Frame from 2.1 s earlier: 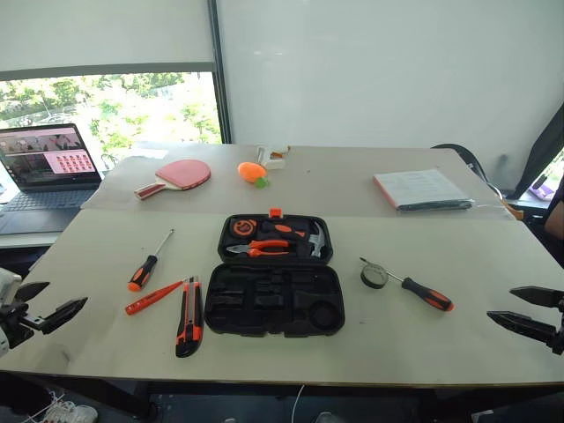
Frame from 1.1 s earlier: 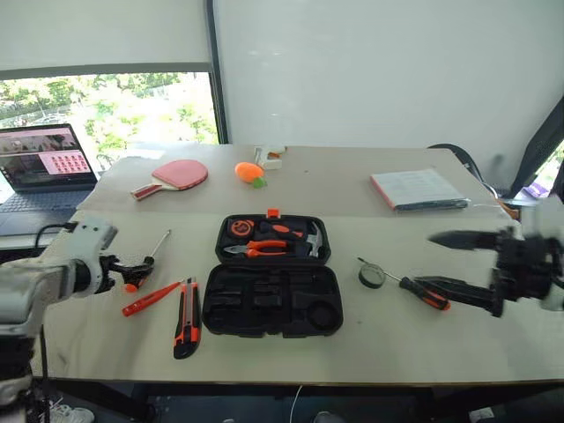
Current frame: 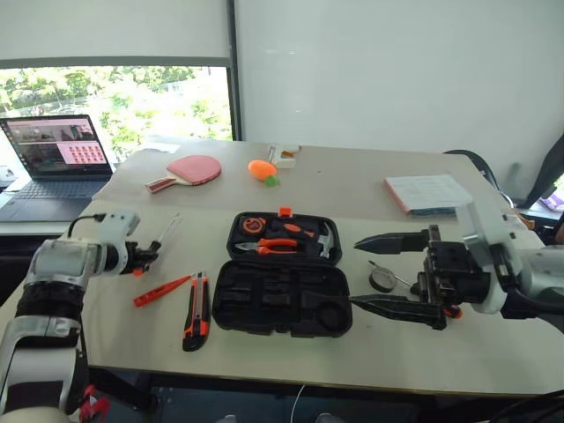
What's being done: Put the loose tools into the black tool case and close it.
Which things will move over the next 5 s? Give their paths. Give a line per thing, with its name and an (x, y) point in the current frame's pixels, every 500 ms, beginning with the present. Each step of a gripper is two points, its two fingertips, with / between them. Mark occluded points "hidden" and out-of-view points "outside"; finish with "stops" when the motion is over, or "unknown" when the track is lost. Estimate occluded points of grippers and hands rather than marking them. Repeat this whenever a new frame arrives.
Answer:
black and orange flathead screwdriver: (156, 247) (264, 235) (271, 268) (275, 270) (277, 265) stops
left gripper: (148, 251)/(159, 256) (258, 235)/(254, 243) (261, 264)/(257, 273) (268, 265)/(263, 277) (275, 254)/(265, 274) (275, 252)/(269, 260) (275, 259)/(269, 264) (276, 256)/(271, 262) (274, 263)/(269, 269) (276, 260)/(270, 266) (279, 253)/(273, 260)
right gripper: (353, 246)/(348, 299) (362, 258)/(354, 306) (385, 264)/(371, 308) (386, 258)/(369, 300) (383, 256)/(366, 298) (383, 258)/(366, 299) (384, 262)/(367, 301) stops

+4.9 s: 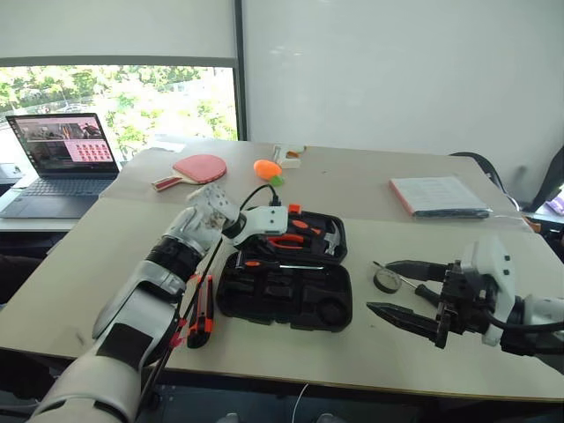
black and orange Phillips screwdriver: (423, 293) (425, 293) (424, 292) (423, 291) (421, 290) (430, 278) (416, 262) (307, 265) (299, 276) stops
left gripper: (279, 250)/(273, 257) (284, 257)/(279, 264) (302, 231)/(297, 249) (298, 217)/(294, 246) (295, 203)/(292, 243) (290, 201)/(288, 243) (277, 204)/(275, 246) (248, 210)/(247, 253) (242, 210)/(243, 252) (244, 206)/(246, 247) (247, 210)/(247, 252)
right gripper: (384, 265)/(366, 304) (388, 265)/(369, 302) (406, 270)/(384, 303) (424, 276)/(403, 304) (443, 283)/(422, 306) (452, 281)/(435, 297) (433, 268)/(421, 277) (321, 262)/(316, 272) (316, 269)/(311, 282) (318, 253)/(313, 281) (309, 265)/(305, 276)

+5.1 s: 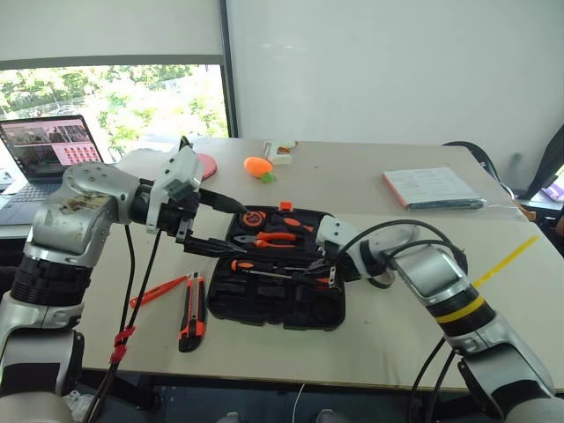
orange voltage tester pen: (159, 292) (159, 291) (159, 291) (158, 291) (155, 292) (154, 292) (154, 292) (159, 289) (156, 290) (154, 288) (170, 269)
left gripper: (248, 211)/(248, 253) (247, 211)/(246, 252) (247, 211)/(246, 252) (248, 211)/(248, 253) (247, 217)/(246, 258) (211, 247)/(212, 286) (108, 294)/(119, 332) (121, 272)/(133, 305) (153, 269)/(162, 293) (155, 277)/(161, 290) (173, 262)/(177, 272)
right gripper: (307, 269)/(303, 275) (303, 273)/(300, 279) (304, 271)/(300, 277) (300, 271)/(297, 277) (301, 262)/(297, 268) (315, 229)/(312, 242) (324, 241)/(322, 281) (317, 244)/(316, 293) (316, 247)/(314, 297) (319, 244)/(313, 294) (325, 253)/(320, 302)

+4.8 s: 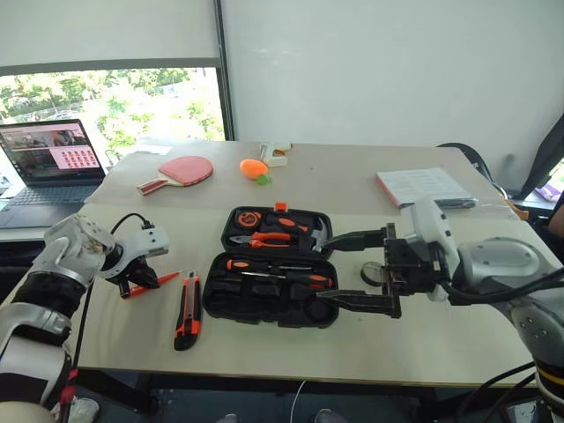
orange voltage tester pen: (152, 285) (197, 247) (239, 272) (249, 280) (248, 282) stops
left gripper: (153, 277)/(159, 287) (202, 240)/(204, 249) (241, 267)/(240, 276) (250, 276)/(248, 285) (250, 277)/(247, 286) (252, 264)/(243, 290) (246, 270)/(242, 276) (246, 273)/(242, 279) (248, 277)/(245, 283) (249, 277)/(246, 283) (221, 267)/(221, 279)
right gripper: (321, 246)/(316, 294) (332, 263)/(327, 314) (337, 269)/(328, 318) (338, 268)/(328, 316) (338, 267)/(327, 314) (337, 267)/(326, 313) (337, 267)/(325, 313) (337, 267)/(326, 312) (337, 267)/(326, 312) (337, 269)/(326, 314) (337, 264)/(326, 308)

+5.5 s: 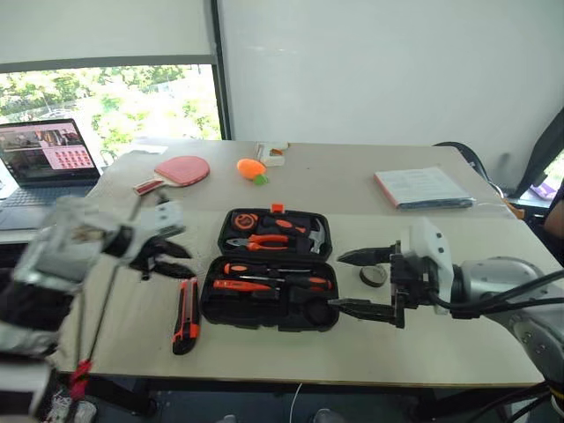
black and orange flathead screwdriver: (264, 269) (271, 268) (272, 268) (271, 268) (272, 268) (277, 267) (280, 267) (282, 268) (281, 268) (274, 269) (275, 268)
black and orange Phillips screwdriver: (288, 280) (294, 280) (295, 280) (293, 280) (294, 279) (298, 279) (302, 280) (305, 280) (304, 281) (296, 281) (297, 280)
orange voltage tester pen: (243, 286) (249, 284) (250, 284) (249, 283) (250, 283) (255, 282) (258, 282) (261, 283) (260, 284) (252, 285) (253, 284)
orange and black utility knife: (186, 315) (192, 311) (194, 310) (193, 311) (195, 310) (199, 308) (203, 308) (206, 308) (194, 312) (179, 309) (209, 301)
left gripper: (192, 256)/(196, 276) (151, 280)/(173, 297) (191, 286)/(194, 298) (199, 289)/(196, 298) (193, 291)/(189, 298) (209, 290)/(205, 298) (214, 291)/(210, 298) (219, 293)/(215, 300) (192, 295)/(208, 300) (180, 295)/(195, 301) (209, 290)/(216, 299)
right gripper: (337, 259)/(327, 302) (326, 258)/(321, 303) (318, 267)/(311, 312) (319, 270)/(310, 315) (322, 271)/(311, 315) (322, 271)/(311, 314) (322, 274)/(310, 317) (323, 276)/(308, 318) (322, 275)/(308, 316) (321, 271)/(308, 311) (327, 278)/(315, 321)

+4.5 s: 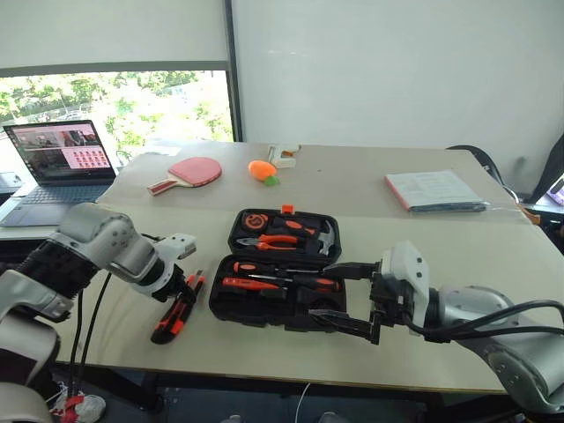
orange and black utility knife: (179, 309) (209, 301) (240, 292) (257, 300) (261, 305) stops
left gripper: (180, 295)/(195, 301) (209, 290)/(216, 299) (238, 284)/(238, 296) (258, 293)/(255, 306) (262, 298)/(259, 312) (270, 260)/(265, 282) (262, 278)/(258, 289) (262, 287)/(258, 295) (261, 293)/(256, 299) (284, 288)/(280, 298) (277, 219)/(276, 250)
right gripper: (321, 271)/(308, 311) (327, 278)/(315, 321) (333, 285)/(322, 332) (335, 287)/(324, 334) (334, 286)/(322, 331) (333, 286)/(321, 330) (333, 286)/(321, 331) (334, 286)/(321, 332) (333, 287)/(322, 332) (338, 284)/(324, 328) (456, 302)/(428, 332)

